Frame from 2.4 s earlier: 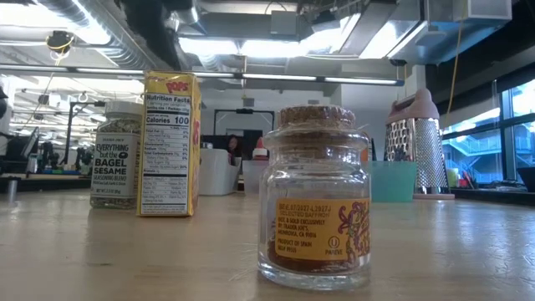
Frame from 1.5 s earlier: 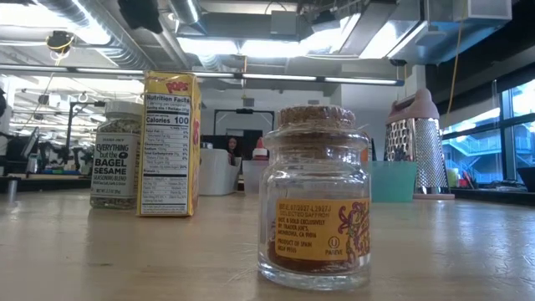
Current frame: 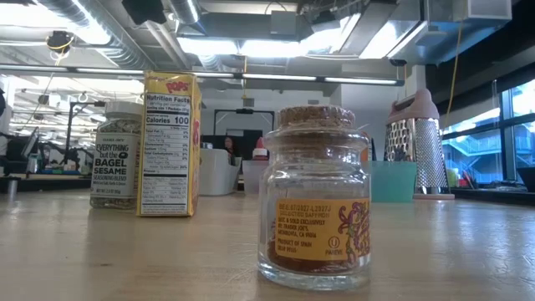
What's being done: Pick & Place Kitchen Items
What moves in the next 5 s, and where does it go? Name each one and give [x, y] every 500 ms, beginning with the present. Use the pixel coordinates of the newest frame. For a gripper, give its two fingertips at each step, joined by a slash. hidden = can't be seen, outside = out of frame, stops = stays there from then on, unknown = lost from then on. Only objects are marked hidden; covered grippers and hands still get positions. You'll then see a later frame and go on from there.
orange spice bottle: hidden hidden hidden hidden hidden hidden hidden hidden hidden [384, 43] [301, 64]
robot's left gripper: [163, 22]/outside [158, 16]/outside [160, 13]/outside [163, 11]/outside [163, 11]/outside [163, 11]/outside [163, 11]/outside [162, 11]/outside [162, 11]/outside [147, 23]/outside [146, 24]/outside
robot's right gripper: outside outside outside outside outside outside outside outside outside outside/[394, 19] [311, 44]/[313, 53]

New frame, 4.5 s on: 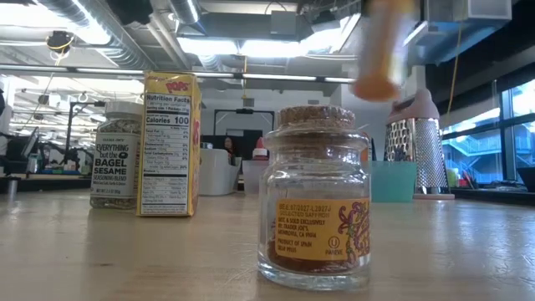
orange spice bottle: [384, 43] [301, 64] [288, 105] hidden hidden hidden hidden hidden hidden hidden hidden
robot's left gripper: [147, 23]/outside [146, 24]/outside [152, 26]/[137, 5] [169, 41]/[160, 34] [176, 52]/[168, 45] [178, 55]/[169, 45] [178, 56]/[169, 45] [176, 56]/[167, 46] [174, 58]/[165, 47] [167, 60]/[156, 45] [145, 68]/[131, 46]
robot's right gripper: outside/[394, 19] [311, 44]/[313, 53] [295, 87]/[299, 91] [302, 128]/[305, 130] [298, 134]/[302, 135] [298, 147]/[302, 148] [295, 148]/[299, 149] [295, 148]/[301, 149] [297, 132]/[302, 134] [290, 101]/[295, 105] [288, 89]/[292, 95]

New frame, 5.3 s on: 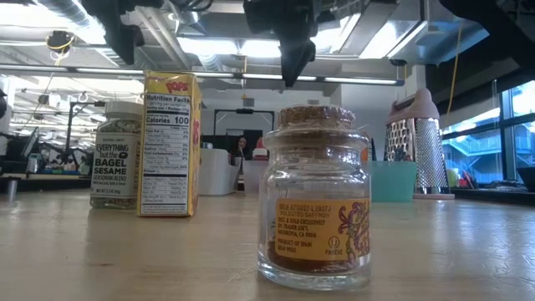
robot's left gripper: [131, 64]/[115, 35] [115, 97]/[91, 77] [128, 96]/[100, 85] [135, 85]/[99, 68] [149, 92]/[114, 75] [150, 103]/[112, 89] [149, 119]/[112, 111] [153, 122]/[117, 116] [154, 127]/[117, 122] [150, 135]/[122, 129] [148, 137]/[125, 131]
robot's right gripper: [287, 81]/[290, 88] [291, 61]/[294, 72] outside/[307, 2] outside outside outside outside stops

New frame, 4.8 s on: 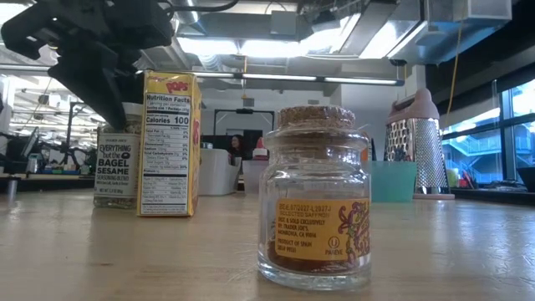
bagel sesame seasoning jar: [121, 156] [114, 139] [139, 118] [164, 96] hidden hidden hidden hidden hidden hidden hidden
robot's left gripper: [148, 137]/[125, 131] [136, 122]/[115, 115] [157, 79]/[144, 74] [173, 74]/[164, 72] [188, 85]/[182, 81] [194, 116]/[188, 113] [197, 127]/[191, 125] [200, 138]/[194, 136] [201, 143]/[195, 141] [202, 143]/[196, 140] [207, 108]/[204, 104]

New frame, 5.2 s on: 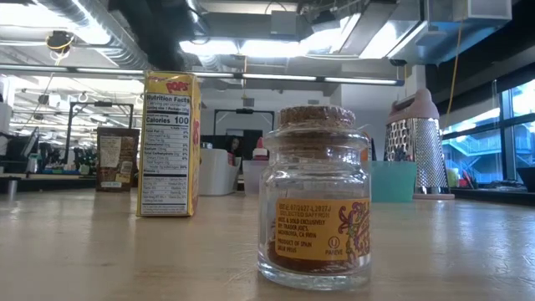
brown box with label: [117, 160] [117, 160] [117, 160] [117, 160] [117, 160] [117, 157] [117, 152] [145, 96] [171, 83] hidden hidden
robot's left gripper: [191, 90]/[188, 86] [134, 92]/[123, 90] [130, 109]/[117, 104] [122, 127]/[111, 121] [124, 140]/[113, 138] [125, 141]/[119, 141] [121, 139]/[121, 139] [140, 81]/[140, 81] [175, 72]/[175, 72] [178, 106]/[178, 106] [185, 107]/[185, 107]

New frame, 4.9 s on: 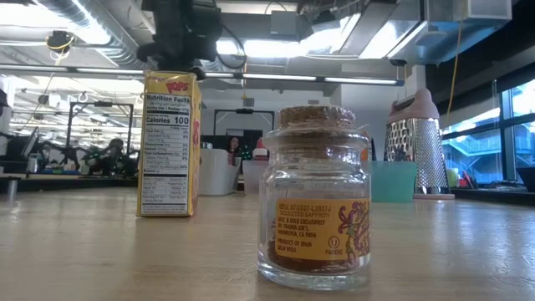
robot's left gripper: [183, 108]/[183, 107] [186, 108]/[186, 108] [177, 124]/[177, 124] [181, 123]/[181, 123] [180, 137]/[180, 137] [181, 138]/[181, 138] [181, 138]/[181, 138] [184, 138]/[183, 138] [186, 135]/[183, 136] [193, 114]/[191, 116] [196, 52]/[197, 53]

